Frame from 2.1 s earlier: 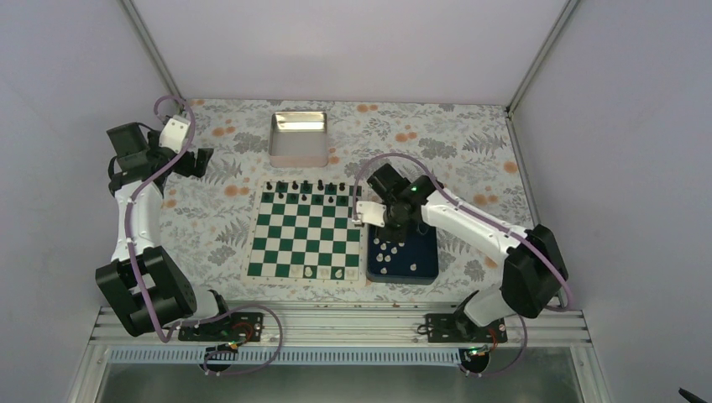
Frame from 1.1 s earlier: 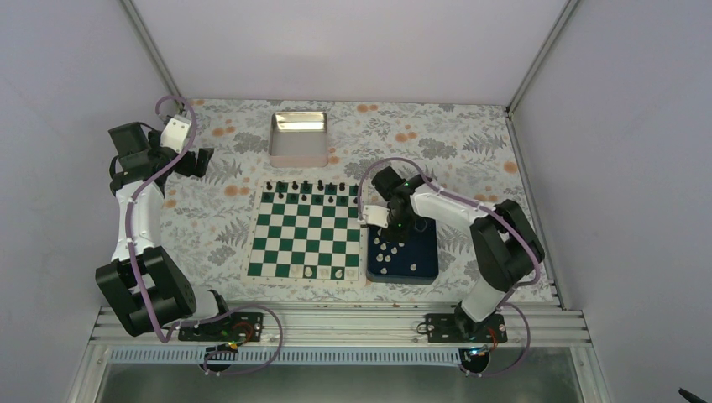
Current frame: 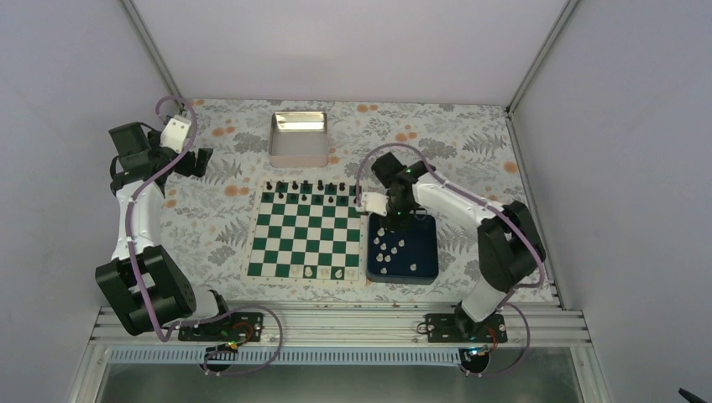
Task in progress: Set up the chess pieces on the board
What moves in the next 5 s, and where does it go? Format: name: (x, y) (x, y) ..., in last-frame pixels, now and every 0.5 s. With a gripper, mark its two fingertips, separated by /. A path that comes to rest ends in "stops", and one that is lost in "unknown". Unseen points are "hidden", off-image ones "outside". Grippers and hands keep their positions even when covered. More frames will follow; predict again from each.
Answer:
robot's left gripper: (178, 136)/(212, 151) (180, 138)/(213, 153) (181, 140)/(214, 154) (184, 145)/(217, 159) stops
robot's right gripper: (388, 226)/(388, 223) (340, 210)/(340, 208) (288, 247)/(287, 245) (280, 259)/(279, 257) (273, 266)/(272, 264) (270, 269)/(269, 266) (268, 269)/(267, 266) (269, 271)/(266, 266) (269, 258)/(265, 246) (349, 210)/(350, 197) (377, 224)/(379, 215)

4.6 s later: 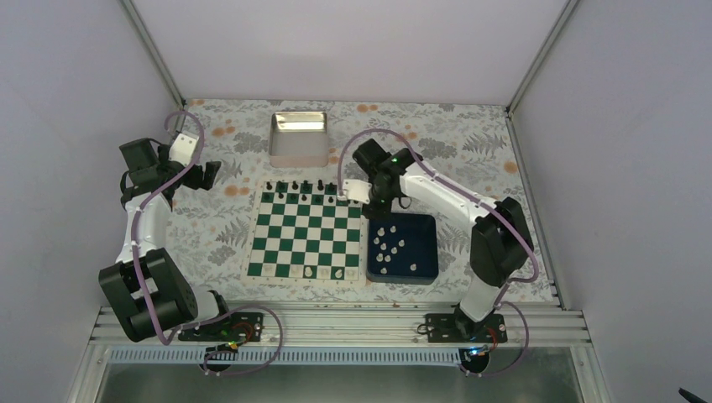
white chess piece: (380, 232) (380, 232) (380, 232) hidden hidden hidden hidden hidden hidden hidden (280, 271)
robot's right gripper: (368, 217)/(369, 206) (378, 225)/(380, 216) (380, 231)/(382, 222) (380, 234)/(382, 225) (382, 231)/(383, 228) (363, 210)/(363, 207) (299, 232)/(298, 229) (285, 267)/(284, 265) (283, 270)/(282, 268) (281, 271)/(279, 268) (280, 270)/(275, 258)

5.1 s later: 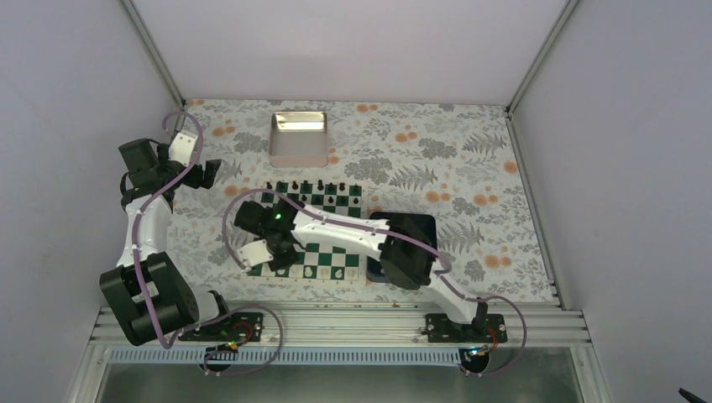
robot's right gripper: (278, 265)/(273, 252) (343, 205)/(344, 191) (381, 225)/(383, 213) (379, 236)/(381, 225) (377, 241)/(379, 231) (375, 259)/(376, 249) (381, 262)/(382, 252) (380, 261)/(381, 251) (379, 256)/(380, 246) (379, 244)/(381, 232) (375, 244)/(377, 233)

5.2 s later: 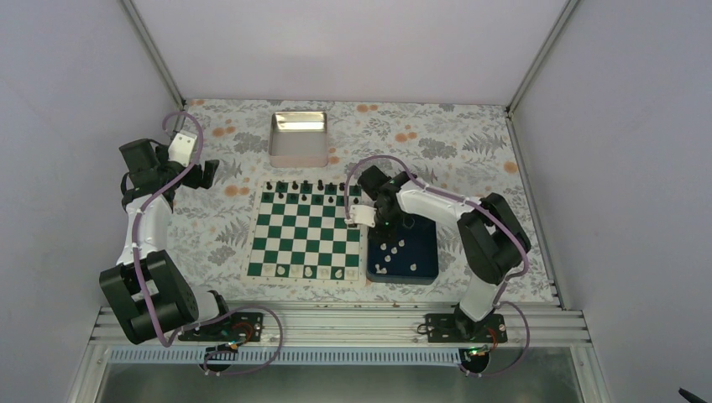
robot's right gripper: (376, 243)/(377, 232) (377, 239)/(377, 236) (372, 212)/(372, 209) (301, 208)/(301, 205) (273, 234)/(272, 231) (269, 249)/(268, 246) (271, 254)/(270, 252) (272, 259)/(271, 255) (272, 259)/(271, 256) (271, 258)/(270, 256) (275, 257)/(272, 249)

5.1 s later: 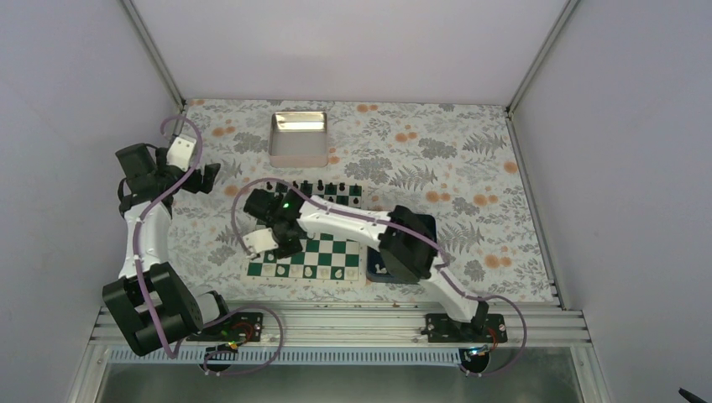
robot's left gripper: (185, 151)/(218, 165) (261, 101)/(284, 133) (368, 164)/(367, 199) (396, 204)/(390, 227) (402, 214)/(399, 224) (400, 221)/(398, 230) (396, 223)/(393, 232) (397, 226)/(396, 228) (395, 222)/(395, 224) (350, 197)/(350, 198) (266, 217)/(266, 218)
robot's right gripper: (281, 253)/(277, 243) (367, 192)/(373, 173) (438, 182)/(465, 162) (444, 175)/(472, 157) (444, 175)/(472, 157) (444, 175)/(472, 157) stops

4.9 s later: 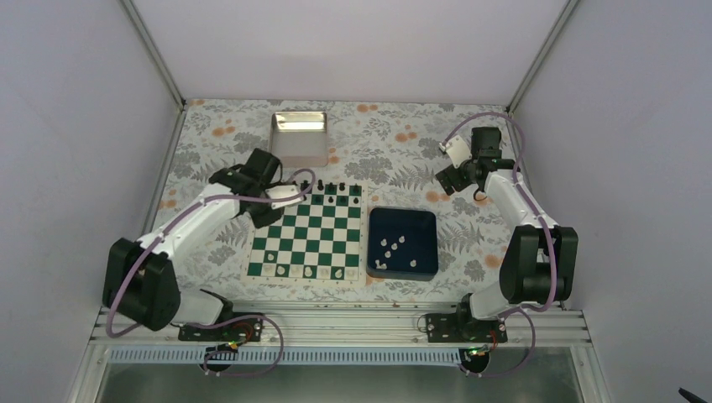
robot's left gripper: (271, 211)/(272, 212) (258, 240)/(259, 241) (259, 248)/(260, 249) (259, 250)/(260, 251) (259, 252)/(259, 254) (256, 253)/(258, 258) (299, 194)/(302, 203) (380, 207)/(378, 219) (391, 225)/(389, 235) (387, 237)/(385, 247) (386, 238)/(383, 248)

